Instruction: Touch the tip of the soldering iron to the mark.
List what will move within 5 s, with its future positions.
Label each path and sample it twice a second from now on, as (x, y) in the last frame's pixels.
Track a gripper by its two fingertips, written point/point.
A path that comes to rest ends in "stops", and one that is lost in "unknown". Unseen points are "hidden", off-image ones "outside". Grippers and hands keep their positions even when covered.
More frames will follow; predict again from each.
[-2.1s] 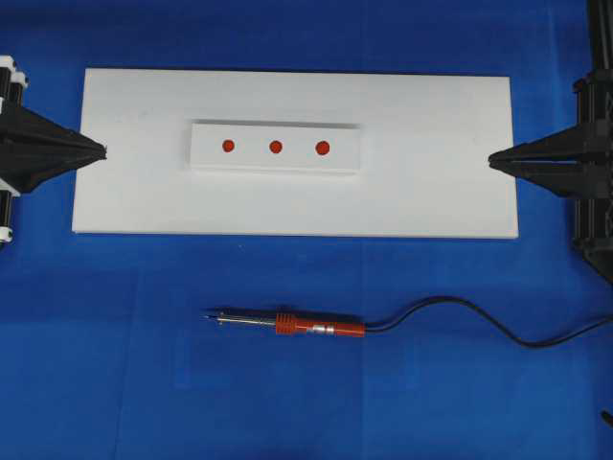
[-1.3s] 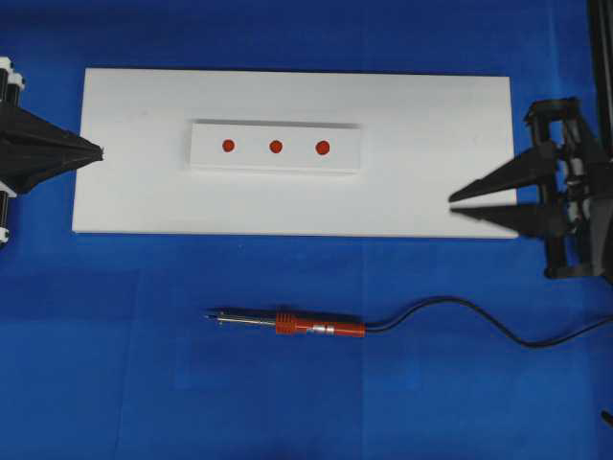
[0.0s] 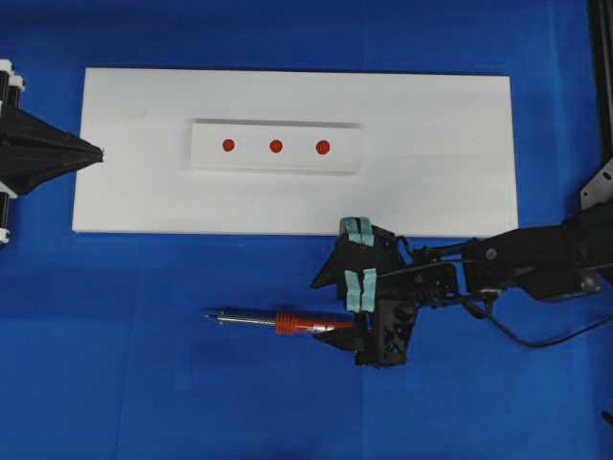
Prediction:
red-handled soldering iron: (292, 324) (292, 324) (292, 313) (301, 321) (314, 312) (319, 271) (330, 153) (332, 97) (341, 102) (358, 117) (352, 121)
robot's right gripper: (318, 343)/(321, 290) (306, 348)/(312, 298) (306, 327)/(306, 319) (312, 332)/(313, 324) (330, 330)/(329, 321) (334, 287)/(333, 278) (344, 158)/(344, 149) (342, 106)/(343, 97) (360, 117)/(362, 108) (379, 125)/(380, 116) (379, 125)/(380, 116)

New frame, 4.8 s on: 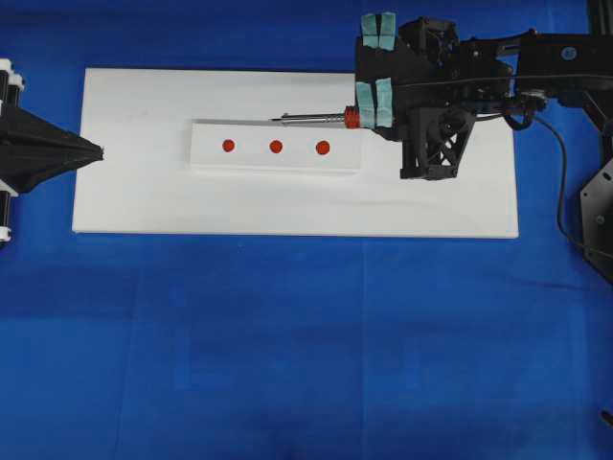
red-handled soldering iron: (358, 117) (341, 128) (323, 139) (311, 145) (310, 145) (309, 145) (309, 145) (311, 143) (316, 112) (331, 104) (374, 113)
robot's right gripper: (379, 125)/(380, 116) (362, 132)/(363, 124) (330, 147)/(331, 139) (325, 149)/(325, 141) (325, 149)/(326, 141) (325, 148)/(326, 141) (325, 148)/(326, 141) (328, 148)/(329, 141) (336, 112)/(337, 103) (344, 109)/(345, 99) (389, 119)/(390, 110)

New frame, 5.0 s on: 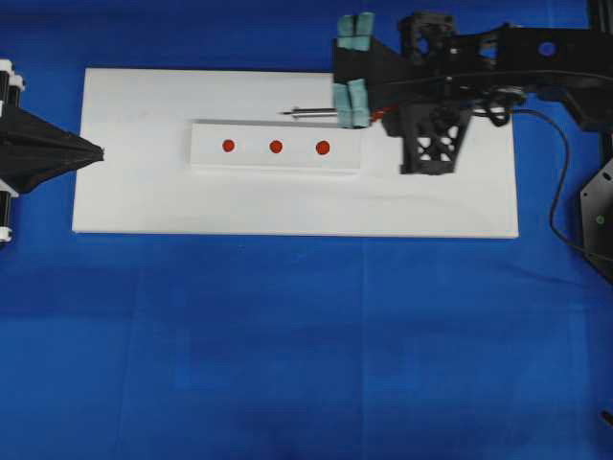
red-handled soldering iron: (374, 113) (385, 114) (388, 114) (369, 132) (356, 138) (351, 141) (351, 141) (355, 129) (362, 103) (383, 95) (409, 93)
robot's right gripper: (389, 119)/(390, 110) (400, 120)/(401, 111) (400, 121)/(401, 112) (388, 137)/(389, 128) (369, 145)/(370, 137) (369, 146)/(370, 138) (370, 146)/(370, 138) (370, 146)/(370, 138) (378, 117)/(379, 108) (388, 90)/(390, 80) (431, 101)/(433, 91)

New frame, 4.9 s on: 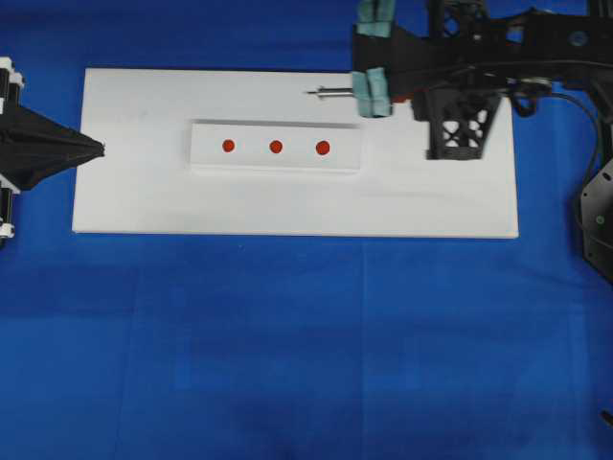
red-handled soldering iron: (402, 93) (435, 95) (418, 123) (405, 142) (401, 148) (400, 149) (400, 149) (406, 135) (418, 113) (426, 143) (435, 231)
robot's right gripper: (418, 98)/(420, 89) (447, 103)/(449, 94) (434, 126)/(435, 118) (422, 149)/(423, 141) (420, 154)/(421, 146) (420, 154)/(421, 146) (420, 154)/(421, 146) (424, 150)/(425, 141) (442, 114)/(444, 105) (442, 133)/(444, 124) (448, 241)/(450, 232)

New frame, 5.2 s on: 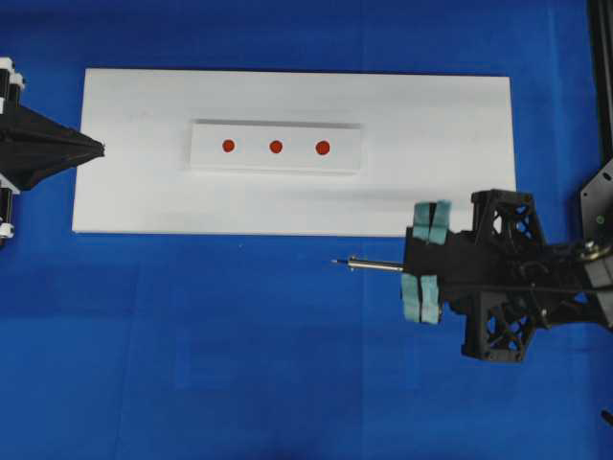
red-handled soldering iron: (439, 271) (402, 269) (312, 281) (295, 291) (285, 310) (284, 316) stops
robot's right gripper: (451, 276)/(453, 267) (416, 275)/(418, 266) (327, 282)/(328, 272) (310, 287)/(311, 278) (297, 312)/(298, 304) (294, 322)/(295, 314) (292, 329)/(293, 310) (294, 343)/(300, 283) (310, 320)/(321, 253) (302, 238)/(318, 173) (302, 166)/(321, 103)

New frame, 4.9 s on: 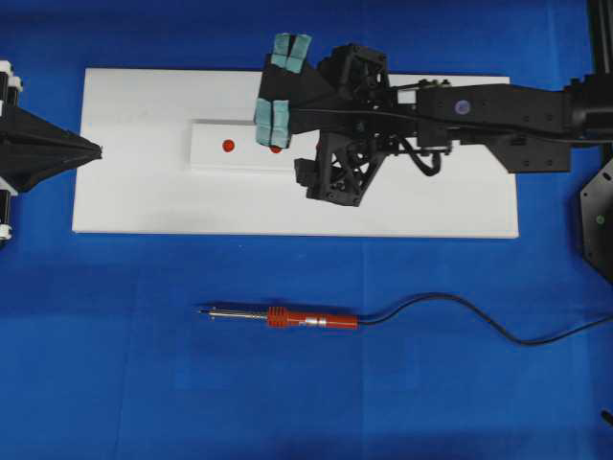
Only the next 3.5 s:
robot's right gripper: (294, 167)/(314, 104) (368, 157)/(389, 89) (488, 148)/(508, 77) (537, 164)/(552, 98) (535, 168)/(549, 103) stops

